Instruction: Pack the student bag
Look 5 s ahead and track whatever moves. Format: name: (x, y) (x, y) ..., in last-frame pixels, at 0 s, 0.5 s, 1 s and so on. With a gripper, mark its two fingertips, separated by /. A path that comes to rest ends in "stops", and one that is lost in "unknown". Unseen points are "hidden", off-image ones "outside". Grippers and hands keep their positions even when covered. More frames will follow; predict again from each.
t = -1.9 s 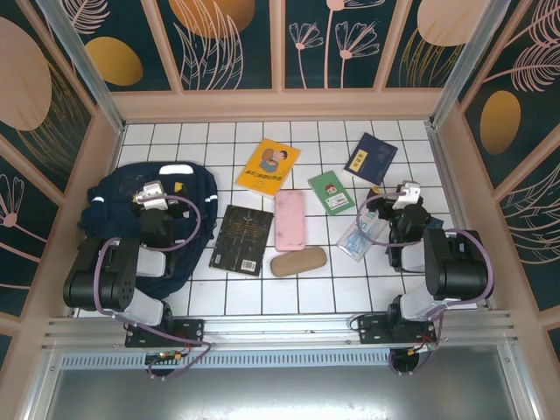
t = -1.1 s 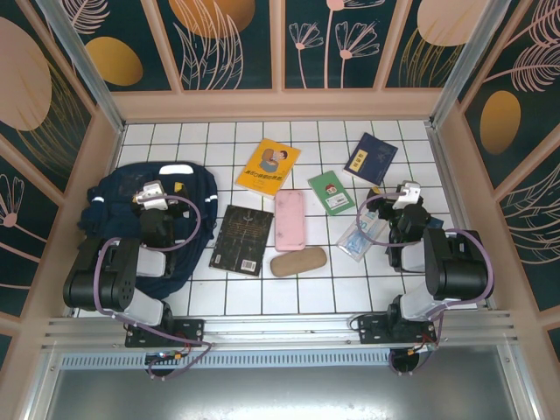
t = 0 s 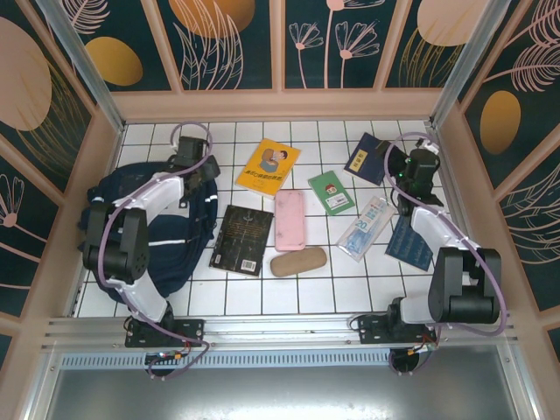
navy backpack: (150, 228) (150, 228) (151, 226) (156, 221) (164, 213) (194, 205) (208, 203) (211, 203) (211, 203) (210, 204) (211, 188)
robot's left gripper: (189, 174)/(209, 166) (203, 182)/(210, 181) (205, 179)/(205, 179) (211, 173)/(212, 173) (217, 159)/(217, 159) (248, 152)/(248, 152) (258, 160)/(270, 161) (216, 200)/(231, 197) (181, 241)/(202, 229) (177, 257)/(186, 250) (163, 223)/(171, 218)
robot's right gripper: (386, 145)/(409, 162) (365, 153)/(389, 167) (353, 158)/(378, 170) (338, 160)/(364, 170) (304, 168)/(329, 173) (298, 171)/(320, 175) (293, 175)/(314, 178) (276, 173)/(292, 176) (271, 179)/(280, 180) (275, 180)/(275, 180) (276, 176)/(277, 176)

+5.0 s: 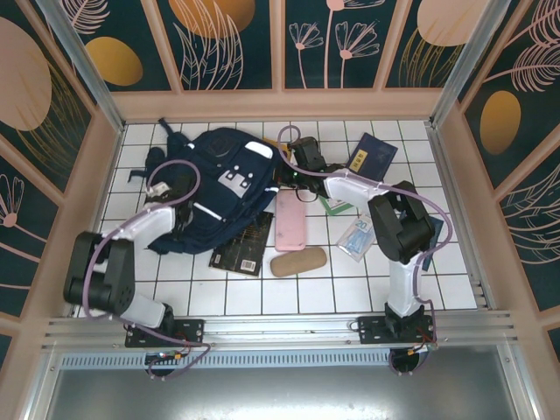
navy backpack: (211, 188) (217, 175) (196, 172) (196, 172) (195, 172) (193, 171) (199, 172) (216, 170) (226, 166) stops
robot's left gripper: (163, 221)/(171, 217) (160, 193)/(177, 186) (206, 209)/(221, 204) (228, 222)/(241, 219) (230, 218)/(239, 217) (228, 217)/(228, 217) (198, 230)/(198, 230) (208, 227)/(208, 227) (232, 219)/(232, 219) (235, 219)/(235, 219) (212, 221)/(213, 221)
robot's right gripper: (276, 175)/(277, 176) (277, 180)/(277, 180) (265, 179)/(265, 179) (265, 179)/(265, 180) (264, 180)/(264, 180) (263, 181)/(264, 181) (270, 180)/(270, 180) (278, 159)/(288, 163) (269, 175)/(286, 182) (258, 192)/(263, 196) (273, 188)/(273, 189)

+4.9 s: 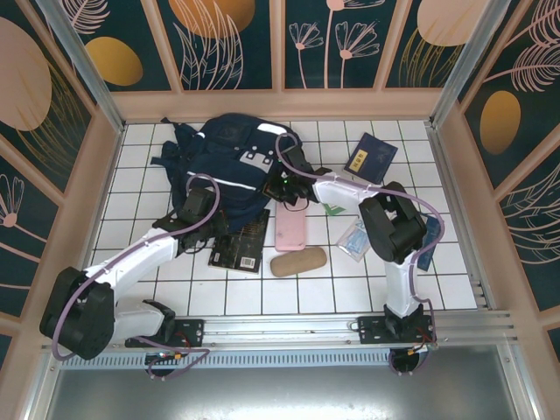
navy backpack: (230, 167) (228, 167) (244, 169) (251, 170) (257, 171) (257, 171) (258, 170) (263, 168) (266, 167) stops
pink pencil case: (291, 220) (291, 220) (295, 220) (296, 221) (297, 221) (297, 221) (302, 220) stops
robot's left gripper: (221, 222)/(221, 222) (194, 214)/(194, 214) (231, 210)/(231, 210) (267, 215)/(267, 215) (269, 220)/(269, 220) (262, 221)/(262, 221) (226, 212)/(226, 212) (232, 200)/(232, 200) (247, 207)/(247, 207) (244, 210)/(244, 210) (223, 196)/(223, 196)
robot's right gripper: (268, 192)/(269, 192) (276, 176)/(276, 177) (293, 157)/(308, 165) (295, 187)/(310, 199) (280, 204)/(288, 212) (286, 204)/(287, 204) (300, 194)/(300, 194) (313, 180)/(327, 189) (280, 201)/(298, 214) (276, 211)/(279, 214) (296, 206)/(297, 207)

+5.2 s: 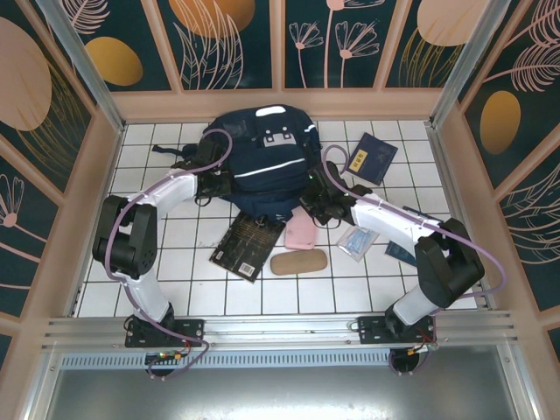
navy backpack: (264, 161) (267, 163) (265, 163) (266, 164) (269, 164) (258, 163) (194, 166) (171, 178) (174, 183) stops
yellow book: hidden hidden hidden hidden hidden hidden (270, 169) (270, 169) (270, 169) (273, 170) (281, 174)
robot's left gripper: (222, 189)/(222, 189) (248, 198)/(248, 198) (254, 212)/(254, 212) (233, 201)/(233, 201) (224, 186)/(224, 186) (210, 168)/(211, 168) (154, 195)/(154, 195) (142, 221)/(157, 213) (171, 206)/(191, 196) (190, 188)/(208, 178) (217, 175)/(235, 167)
robot's right gripper: (305, 204)/(305, 205) (279, 192)/(293, 210) (275, 199)/(283, 211) (285, 207)/(285, 207) (303, 198)/(304, 199) (300, 184)/(301, 185) (249, 167)/(249, 167) (235, 177)/(247, 179) (267, 173)/(272, 174) (268, 178)/(269, 178) (292, 186)/(292, 186)

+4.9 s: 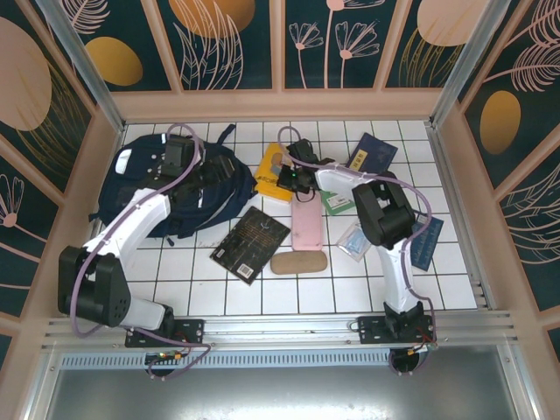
yellow book: (279, 173) (290, 176) (291, 177) (290, 177) (290, 177) (295, 176) (292, 178) stops
pink pencil case: (306, 220) (318, 227) (318, 227) (318, 227) (318, 227) (321, 227) stops
green notebook: (333, 192) (343, 191) (345, 191) (345, 191) (345, 191) (351, 191) stops
robot's left gripper: (209, 176)/(227, 167) (245, 173)/(261, 167) (256, 176)/(272, 170) (260, 178)/(275, 173) (267, 179)/(281, 175) (273, 178)/(284, 172) (294, 184)/(303, 178) (272, 172)/(285, 165) (251, 177)/(264, 170) (260, 174)/(274, 167) (264, 184)/(277, 178)
robot's right gripper: (284, 184)/(285, 184) (296, 180)/(307, 184) (305, 176)/(317, 180) stops

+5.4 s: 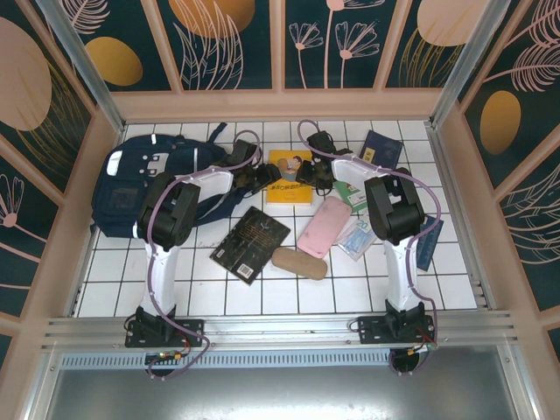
navy backpack: (166, 183) (166, 183) (166, 183) (166, 183) (166, 183) (166, 183) (166, 183) (166, 183) (166, 183) (174, 181) (182, 178)
yellow book: (289, 178) (293, 172) (293, 174) (299, 157) (304, 149) (306, 151) (304, 159) (301, 168) (298, 170) (283, 169) (269, 168)
robot's left gripper: (268, 185)/(279, 178) (280, 175)/(286, 167) (281, 183)/(283, 182) (288, 168)/(290, 166) (292, 159)/(292, 157) (291, 161)/(292, 159) (250, 162)/(264, 156) (209, 178)/(228, 177) (201, 187)/(217, 187) (208, 183)/(208, 183) (205, 159)/(205, 159)
robot's right gripper: (300, 180)/(311, 183) (303, 177)/(313, 181) (299, 178)/(313, 184) (305, 161)/(321, 175) (312, 148)/(317, 164) (313, 151)/(314, 154) (317, 161)/(318, 164) (307, 168)/(309, 171) (305, 171)/(307, 173) (297, 171)/(299, 173) (282, 170)/(284, 172)

